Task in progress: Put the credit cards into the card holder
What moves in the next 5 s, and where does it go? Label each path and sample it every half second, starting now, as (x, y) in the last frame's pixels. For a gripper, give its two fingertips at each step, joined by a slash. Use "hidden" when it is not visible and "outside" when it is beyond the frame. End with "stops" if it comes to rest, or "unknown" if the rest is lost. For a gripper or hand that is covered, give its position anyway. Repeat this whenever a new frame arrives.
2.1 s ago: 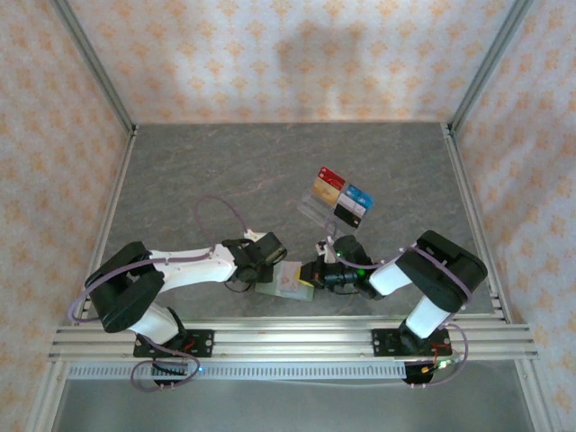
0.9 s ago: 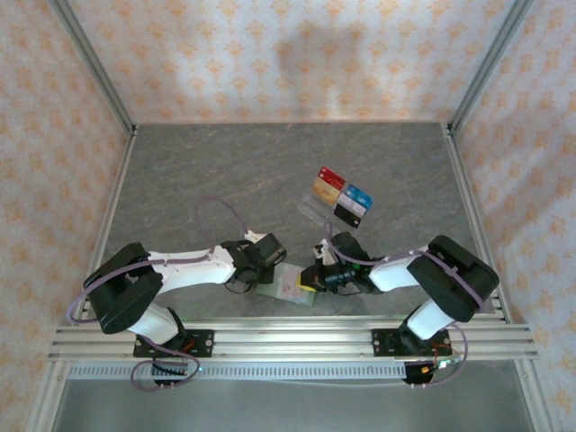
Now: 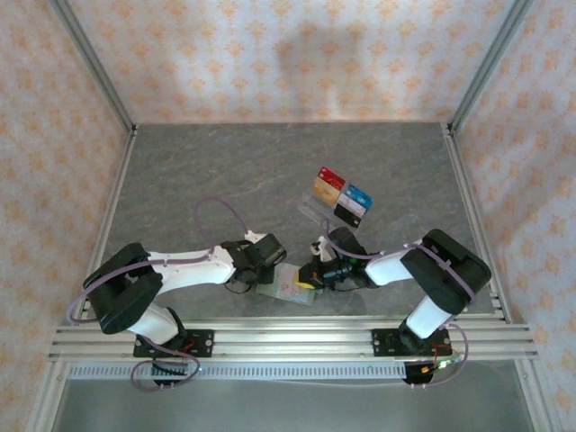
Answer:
robot's right gripper: (296, 282)/(296, 282) (297, 280)/(297, 280) (297, 279)/(297, 279) (295, 278)/(295, 278) (294, 277)/(294, 277) (289, 268)/(289, 268) (288, 269)/(288, 269) (292, 269)/(295, 270) (292, 269)/(296, 270) (300, 269)/(304, 269) (295, 265)/(296, 265)

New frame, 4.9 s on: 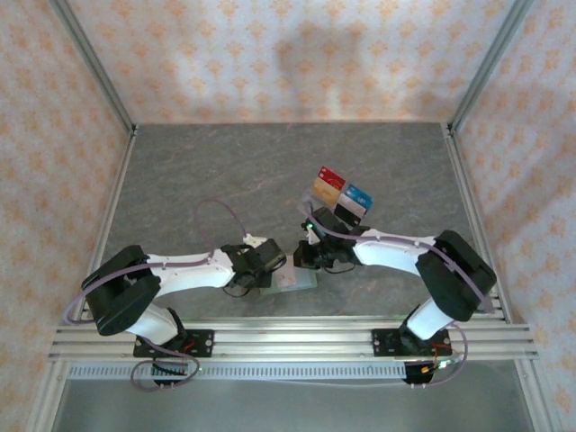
robot's left gripper: (252, 275)/(264, 276) (252, 275)/(264, 276) (252, 275)/(264, 276) (252, 275)/(264, 276) (251, 267)/(256, 267) (258, 273)/(258, 273) stops
robot's right gripper: (295, 263)/(296, 263) (295, 268)/(296, 268) (290, 268)/(290, 268) (286, 270)/(288, 270) (286, 270)/(288, 270) (286, 270)/(289, 270) (282, 270)/(286, 270) (290, 262)/(297, 261) (296, 258)/(304, 256) (298, 260)/(305, 258) (304, 258)/(305, 258)

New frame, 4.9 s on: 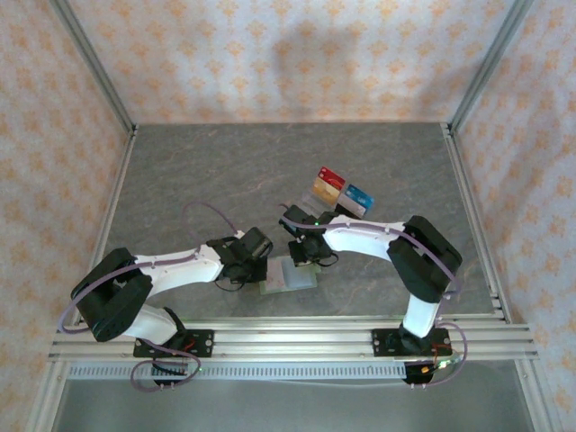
robot's left gripper: (258, 274)/(258, 274) (258, 274)/(258, 274) (258, 274)/(258, 274) (258, 274)/(258, 274) (258, 274)/(258, 274) (258, 274)/(258, 274) (259, 274)/(259, 274) (258, 274)/(258, 274) (233, 276)/(241, 275) (243, 268)/(259, 267) (248, 272)/(264, 272)
robot's right gripper: (303, 259)/(305, 258) (306, 256)/(307, 255) (300, 258)/(308, 256) (299, 263)/(306, 260) (301, 261)/(302, 261) (301, 259)/(301, 259) (281, 265)/(287, 264) (270, 268)/(282, 267) (260, 265)/(275, 263) (309, 199)/(323, 198) (338, 205)/(352, 201)

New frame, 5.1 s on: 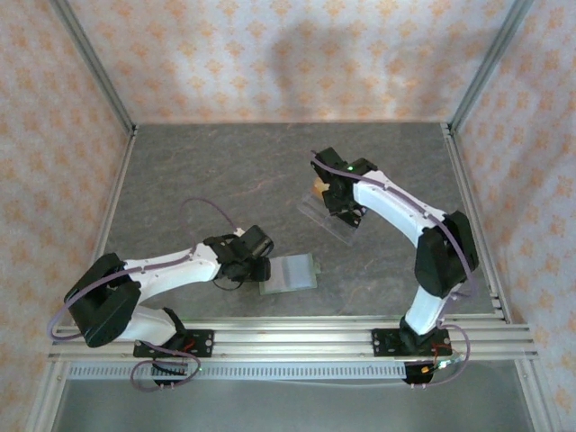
black card: (348, 214) (348, 214) (348, 214) (348, 214) (348, 214) (348, 214) (347, 215) (343, 208) (337, 200) (313, 221) (290, 253)
robot's right gripper: (339, 207)/(352, 203) (340, 212)/(350, 209) (342, 213)/(351, 210) (345, 213)/(351, 210) (345, 212)/(352, 209) (344, 213)/(351, 210) (343, 214)/(349, 212) (346, 214)/(349, 213) (345, 200)/(345, 200) (320, 224)/(320, 224) (293, 254)/(293, 254)

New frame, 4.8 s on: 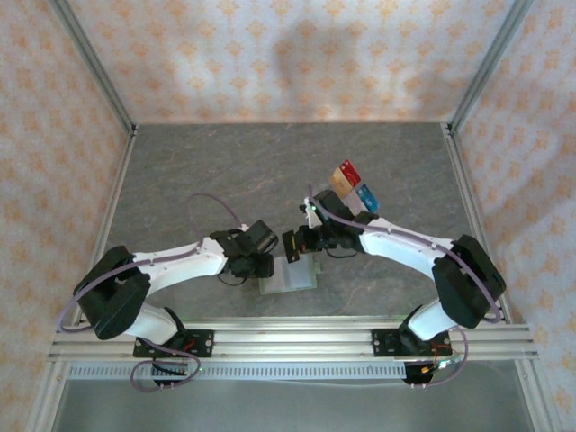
black card: (291, 247) (289, 259) (288, 258) (290, 259) (289, 261) (289, 263) (291, 270) (293, 277) (292, 279) stops
robot's right gripper: (296, 244)/(296, 244) (294, 256)/(294, 256) (295, 256)/(295, 256) (296, 258)/(296, 258) (293, 259)/(293, 259) (295, 260)/(295, 260) (299, 269)/(299, 269) (302, 275)/(302, 275) (301, 280)/(301, 280) (298, 281)/(298, 281) (298, 275)/(298, 275)

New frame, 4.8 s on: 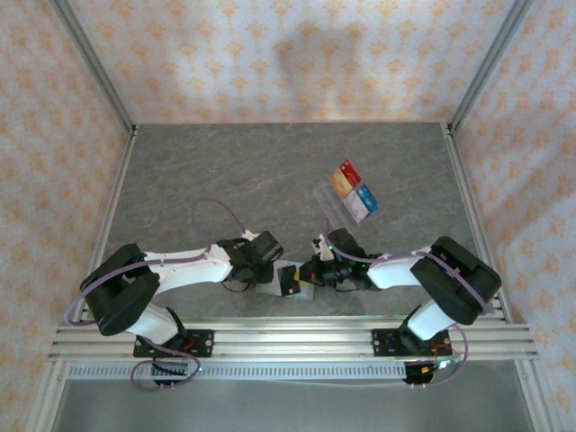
black card: (289, 281) (288, 276) (288, 271) (288, 273) (285, 274) (283, 275) (280, 275) stops
robot's right gripper: (297, 278)/(297, 278) (298, 271)/(298, 271) (296, 269)/(296, 269) (298, 272)/(298, 272) (293, 273)/(293, 273) (292, 272)/(292, 272) (290, 272)/(290, 272) (286, 273)/(286, 273) (284, 274)/(287, 274) (292, 273)/(296, 274) (293, 276)/(293, 276)

